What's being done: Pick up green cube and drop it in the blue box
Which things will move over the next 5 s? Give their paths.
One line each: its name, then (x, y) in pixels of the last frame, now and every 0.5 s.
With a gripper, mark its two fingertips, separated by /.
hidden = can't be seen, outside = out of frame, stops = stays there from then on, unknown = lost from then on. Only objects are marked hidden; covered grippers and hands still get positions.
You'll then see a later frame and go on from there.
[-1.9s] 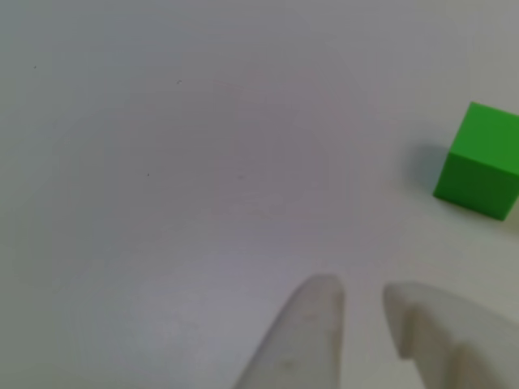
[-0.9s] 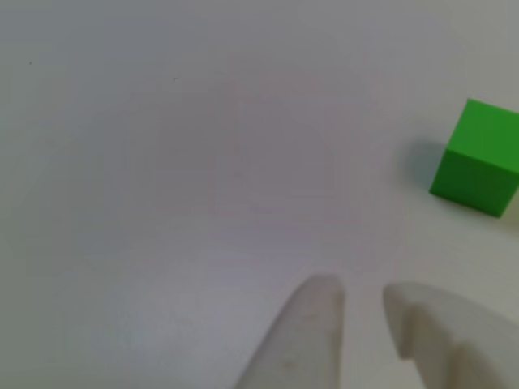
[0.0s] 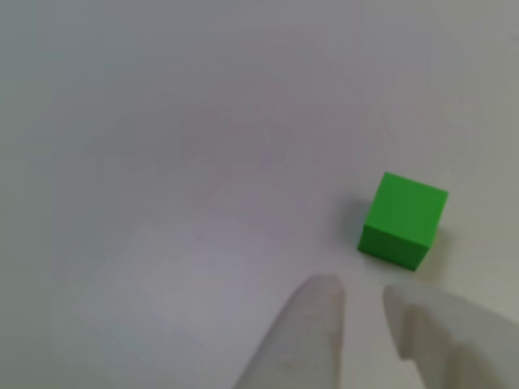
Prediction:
green cube: (403, 221) (287, 278) (268, 307) (264, 270) (344, 265) (376, 305) (382, 317) (428, 301) (459, 279) (459, 280) (470, 353)
white gripper: (329, 278)/(392, 286) (329, 278)/(392, 286) (329, 278)/(392, 286) (329, 278)/(392, 286) (329, 278)/(490, 277) (329, 278)/(517, 279) stops

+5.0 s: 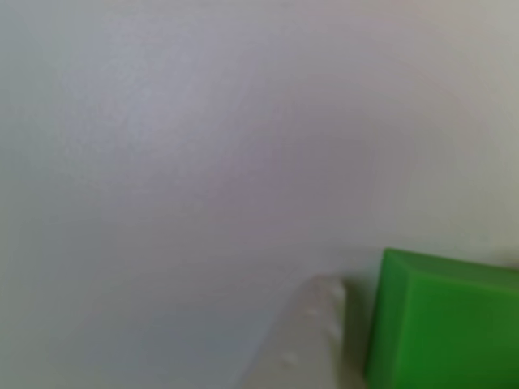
green cube: (470, 353) (470, 353) (455, 351) (433, 349) (433, 349) (433, 349) (433, 349) (433, 349) (433, 349) (417, 347) (428, 284)
white gripper: (329, 278)/(517, 281) (329, 278)/(517, 279) (329, 278)/(504, 277) (329, 278)/(482, 276) (329, 278)/(482, 276) (329, 278)/(482, 276) (329, 278)/(482, 276) (329, 278)/(482, 276) (329, 278)/(482, 276) (329, 278)/(498, 276) (329, 278)/(516, 276)

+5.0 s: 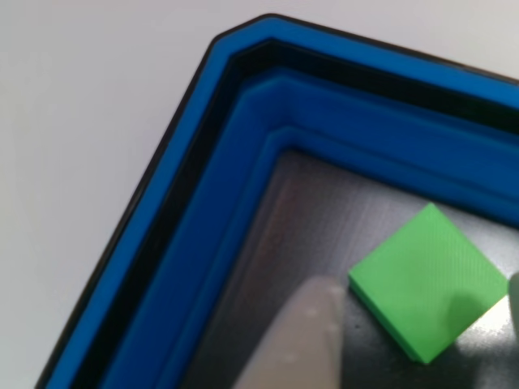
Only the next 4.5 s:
green cube: (428, 284) (415, 349) (450, 343) hidden hidden hidden hidden hidden hidden hidden
white gripper: (329, 278)/(516, 276) (329, 278)/(516, 276) (329, 278)/(516, 276) (329, 278)/(516, 276) (329, 278)/(516, 276) (329, 278)/(516, 276) (329, 278)/(516, 276) (329, 278)/(516, 276) (329, 278)/(420, 283) (329, 278)/(395, 286)

